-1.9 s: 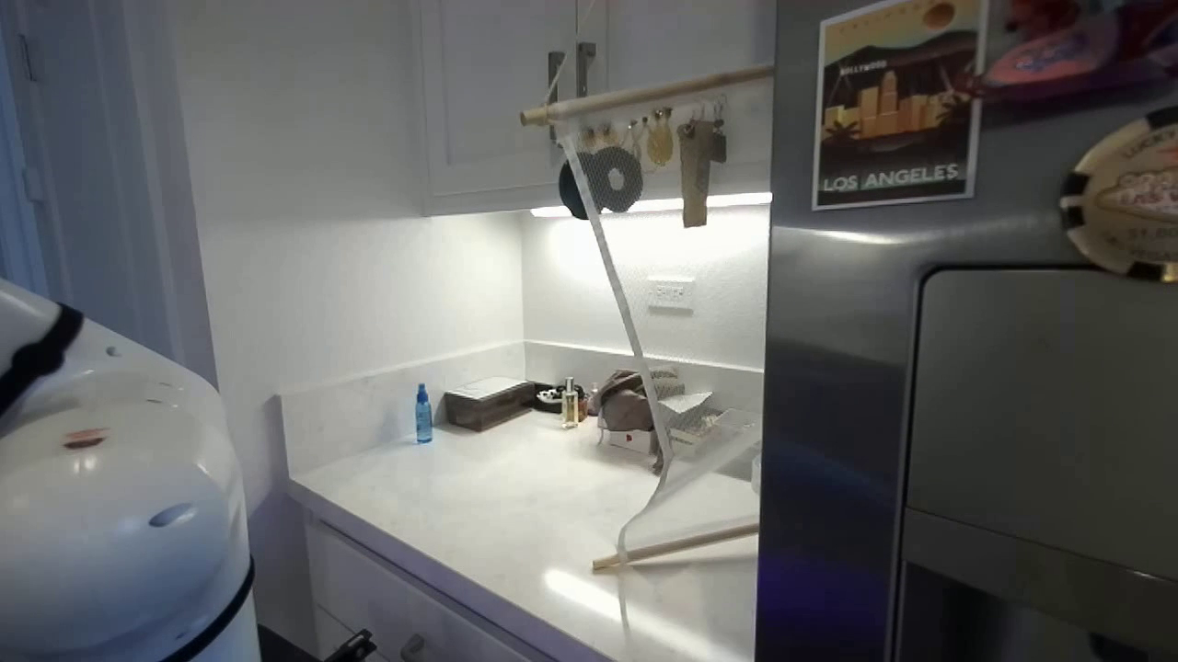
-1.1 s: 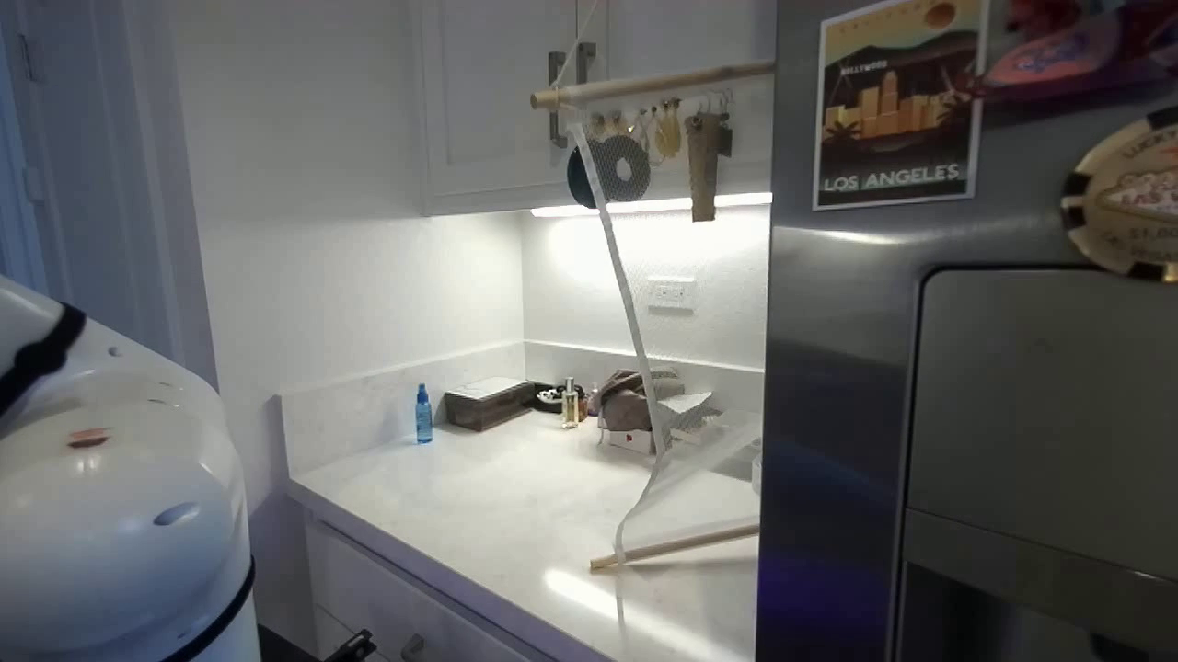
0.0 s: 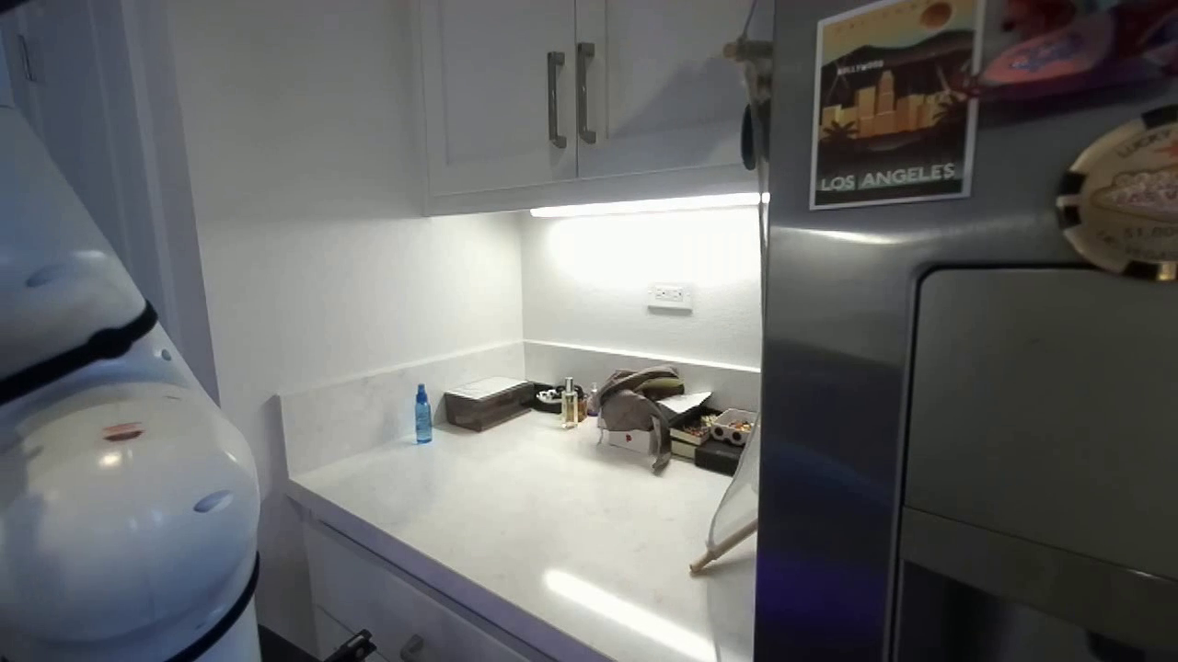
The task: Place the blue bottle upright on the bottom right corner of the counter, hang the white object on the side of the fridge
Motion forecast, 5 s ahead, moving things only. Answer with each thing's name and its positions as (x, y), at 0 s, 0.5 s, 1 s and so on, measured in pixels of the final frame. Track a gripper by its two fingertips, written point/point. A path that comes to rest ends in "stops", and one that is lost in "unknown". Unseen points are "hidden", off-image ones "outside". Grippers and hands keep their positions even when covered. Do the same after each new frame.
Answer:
white mesh earring hanger with wooden rods: (828, 300) (851, 301) (857, 303) (853, 306) (844, 315) (840, 320) (839, 325) (844, 335) (850, 346) (856, 357) (861, 365)

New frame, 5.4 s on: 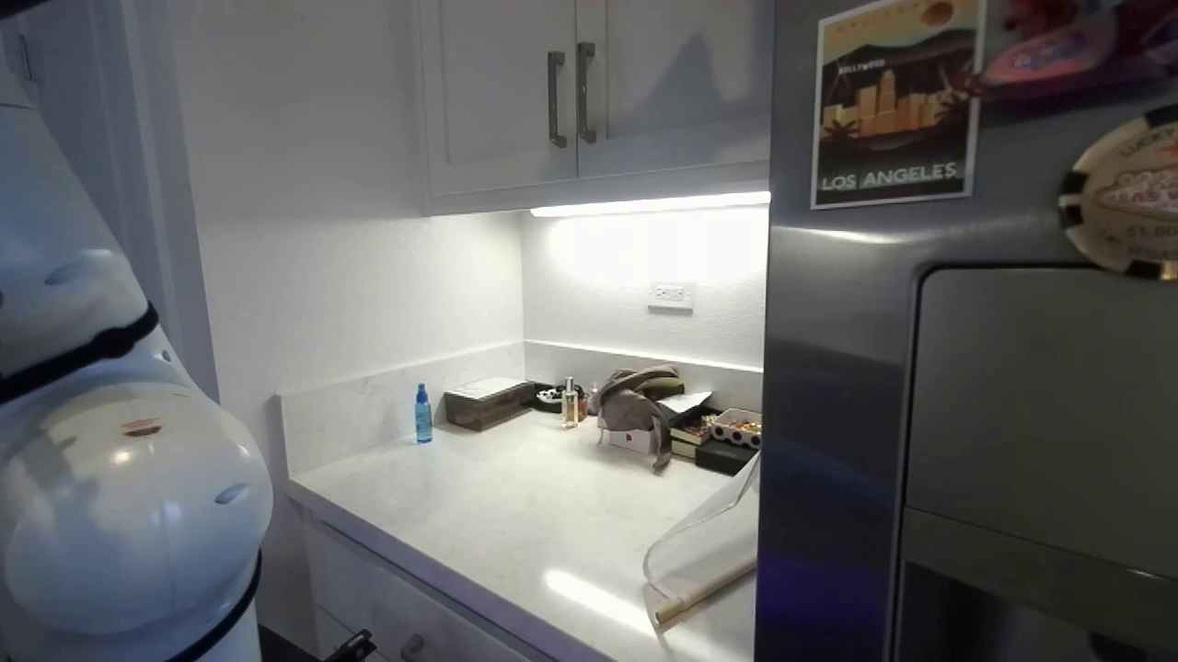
gripper: outside outside outside outside outside outside outside outside outside outside/(776, 1) outside

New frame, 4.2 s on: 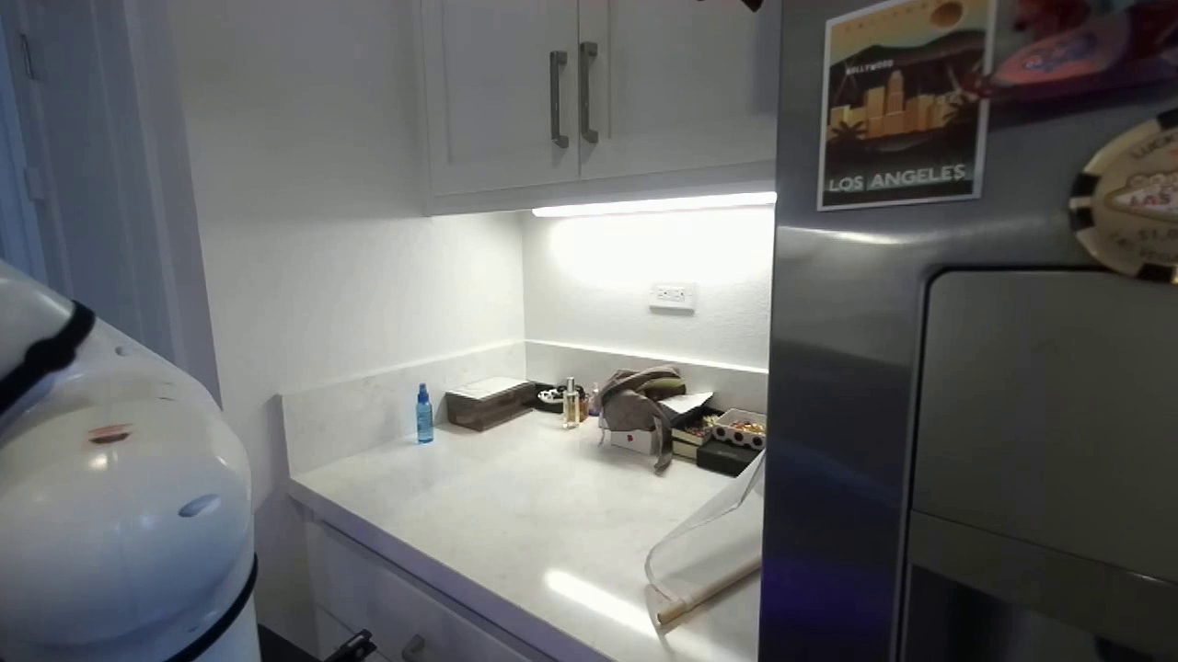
gripper: outside/(762, 0) outside outside outside outside outside outside outside outside outside outside

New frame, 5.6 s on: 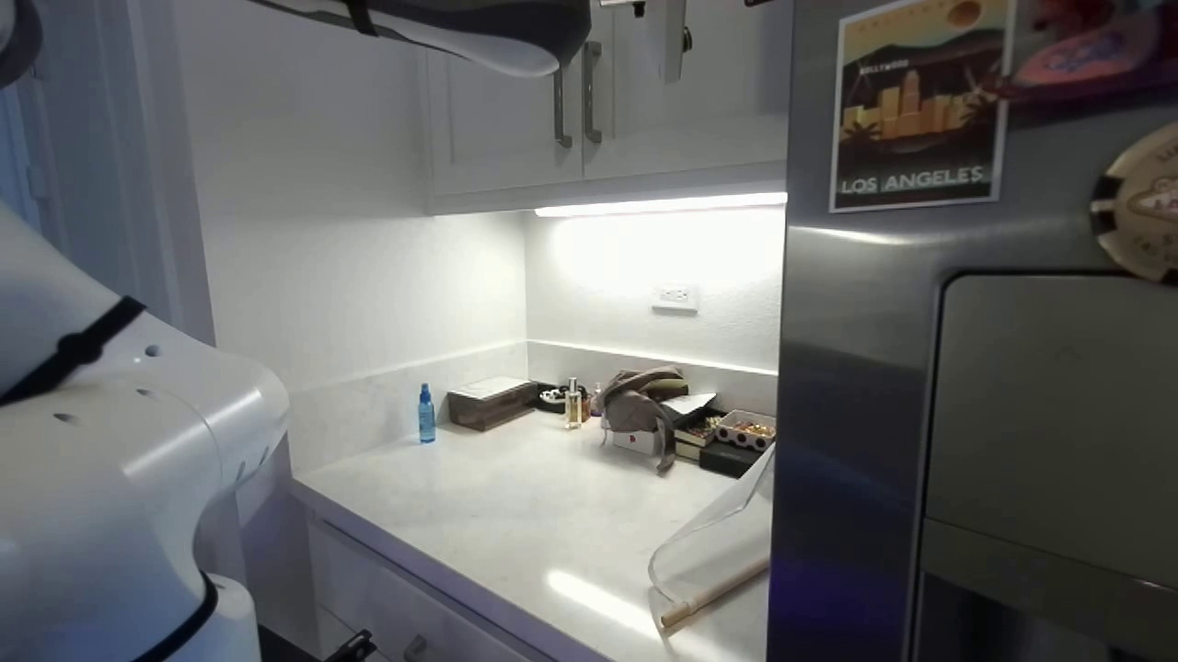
white mesh earring hanger with wooden rods: (865, 375) (860, 372) (847, 373) (831, 375) (820, 379) (823, 385) (826, 392) stops

